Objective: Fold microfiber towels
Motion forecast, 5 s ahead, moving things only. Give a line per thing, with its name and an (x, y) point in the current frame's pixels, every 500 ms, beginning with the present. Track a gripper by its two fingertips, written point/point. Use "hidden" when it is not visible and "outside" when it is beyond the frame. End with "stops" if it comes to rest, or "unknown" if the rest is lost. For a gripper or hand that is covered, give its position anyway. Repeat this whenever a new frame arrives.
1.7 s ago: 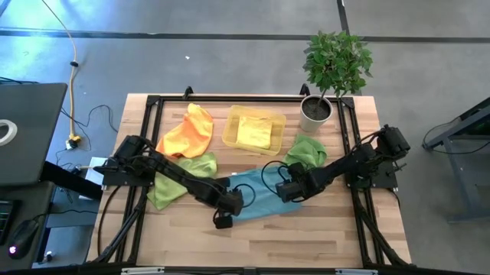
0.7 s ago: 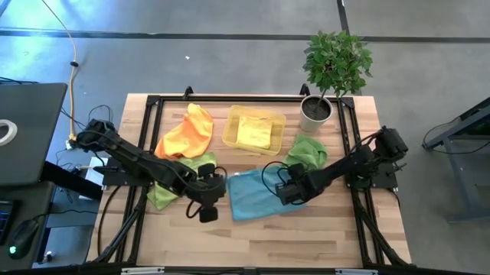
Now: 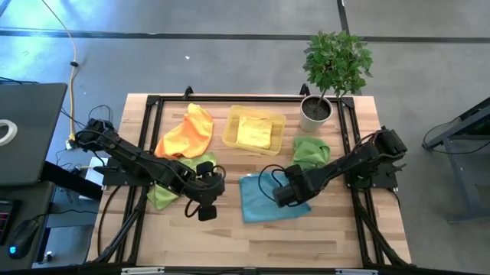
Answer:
blue microfiber towel: (273, 196) (263, 197) (251, 195) (242, 188) (238, 182) (257, 183) (266, 185) (263, 184) stops
robot's left gripper: (221, 194)/(221, 194) (219, 198)/(219, 198) (215, 200)/(215, 200) (212, 204)/(212, 204) (208, 205)/(208, 205) (205, 199)/(205, 199) stops
robot's right gripper: (294, 190)/(294, 190) (271, 200)/(271, 200) (257, 200)/(257, 200) (246, 187)/(246, 187) (242, 177)/(242, 177) (282, 179)/(282, 179) (282, 183)/(282, 183) (264, 172)/(264, 172) (255, 173)/(258, 172) (253, 174)/(260, 170) (258, 204)/(262, 197)

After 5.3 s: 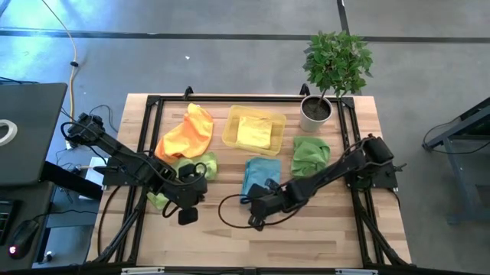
blue microfiber towel: (260, 183) (260, 183) (260, 183) (262, 183) (274, 163) (288, 142) (295, 133) (291, 126) (278, 124) (284, 136) (281, 145)
robot's left gripper: (203, 199)/(203, 201) (203, 198)/(203, 204) (203, 198)/(203, 204) (201, 203)/(201, 208) (199, 204)/(199, 209) (203, 198)/(203, 203) (202, 187)/(203, 192) (203, 186)/(204, 191) (198, 191)/(199, 195) (197, 191)/(197, 195) (235, 166)/(235, 171)
robot's right gripper: (250, 210)/(253, 203) (255, 210)/(258, 202) (258, 205)/(260, 199) (260, 202)/(260, 202) (268, 170)/(268, 170) (300, 129)/(300, 129) (314, 121)/(314, 121) (276, 114)/(276, 114) (264, 124)/(264, 124) (282, 125)/(282, 125) (284, 140)/(284, 140)

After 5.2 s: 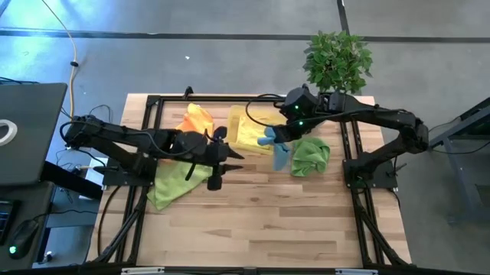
blue microfiber towel: (276, 147) (267, 147) (266, 151) (265, 150) (262, 150) (261, 148) (263, 148) (267, 143) (271, 136) (275, 130) (258, 130)
robot's left gripper: (244, 160)/(244, 168) (262, 143)/(261, 157) (263, 137)/(262, 151) (264, 136)/(263, 148) (262, 140)/(260, 152) (261, 140)/(260, 147) (260, 146)/(261, 146) (265, 134)/(265, 134) (291, 122)/(291, 122) (259, 118)/(259, 118) (243, 121)/(243, 121)
robot's right gripper: (275, 141)/(275, 141) (267, 143)/(267, 143) (267, 147)/(267, 147) (265, 148)/(265, 148) (260, 147)/(260, 147) (261, 144)/(261, 144) (272, 145)/(274, 138) (304, 112)/(308, 104) (312, 104)/(317, 96) stops

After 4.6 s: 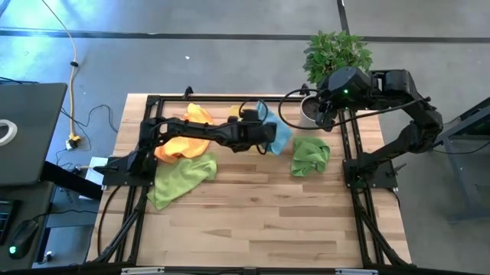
blue microfiber towel: (274, 129) (256, 130) stops
darker green microfiber towel: (310, 156) (310, 156) (310, 156) (310, 156) (310, 156) (310, 156) (310, 156) (308, 157) (306, 158) (290, 155) (284, 153)
robot's left gripper: (257, 117)/(257, 118) (243, 123)/(243, 123) (240, 122)/(246, 124) (238, 116)/(246, 121) (240, 124)/(244, 132) (239, 130)/(241, 139) (235, 134)/(238, 142) (234, 140)/(237, 149) (238, 143)/(240, 152) (256, 136)/(260, 145) (270, 136)/(274, 144)
robot's right gripper: (313, 104)/(317, 96) (312, 104)/(317, 96) (311, 104)/(316, 96) (307, 117)/(311, 109) (318, 164)/(321, 158) (305, 164)/(306, 156) (309, 164)/(310, 158) (312, 163)/(313, 163) (299, 151)/(299, 151) (289, 133)/(289, 133) (282, 133)/(282, 133)

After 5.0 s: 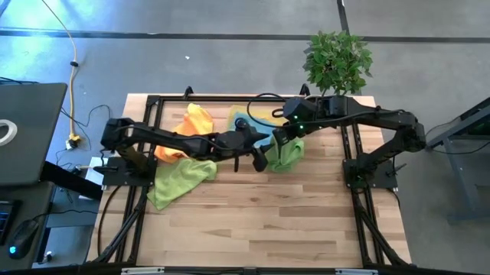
darker green microfiber towel: (284, 153) (284, 153) (284, 153) (284, 153) (283, 155) (276, 162) (261, 180) (250, 185) (249, 145) (249, 161) (253, 173)
robot's left gripper: (270, 136)/(274, 144) (275, 134)/(280, 142) (263, 137)/(268, 144) (266, 148)/(270, 156) (269, 154)/(270, 155) (262, 173)/(262, 173) (233, 191)/(233, 191) (221, 173)/(221, 173) (222, 127)/(222, 127) (222, 137)/(222, 137) (221, 137)/(221, 137)
robot's right gripper: (282, 133)/(282, 133) (282, 133)/(282, 133) (283, 135)/(283, 135) (284, 136)/(284, 136) (284, 135)/(284, 135) (283, 145)/(283, 145) (275, 174)/(275, 174) (268, 170)/(268, 170) (271, 129)/(271, 129) (273, 135)/(273, 135) (271, 137)/(271, 137)

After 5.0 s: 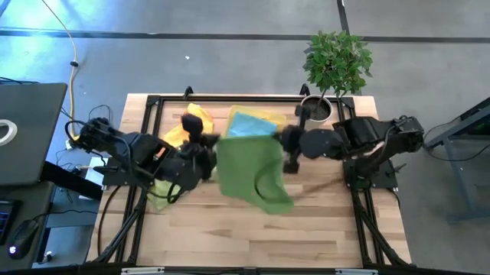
darker green microfiber towel: (253, 173) (249, 173) (245, 174) (243, 179) (250, 199) (250, 200) (250, 197) (250, 195) stops
robot's left gripper: (221, 137)/(221, 137) (222, 138)/(222, 138) (221, 129)/(221, 129) (221, 211)/(221, 211) (217, 243)/(217, 243) (225, 216)/(225, 216) (225, 201)/(225, 201) (228, 190)/(228, 190) (225, 180)/(225, 180) (225, 176)/(224, 179) (220, 173)/(218, 179)
robot's right gripper: (271, 137)/(271, 137) (275, 147)/(275, 147) (277, 134)/(277, 134) (275, 208)/(275, 208) (275, 241)/(275, 241) (277, 215)/(277, 215) (275, 197)/(275, 197) (274, 185)/(274, 185) (271, 175)/(271, 175) (274, 178)/(273, 172) (286, 176)/(287, 170)

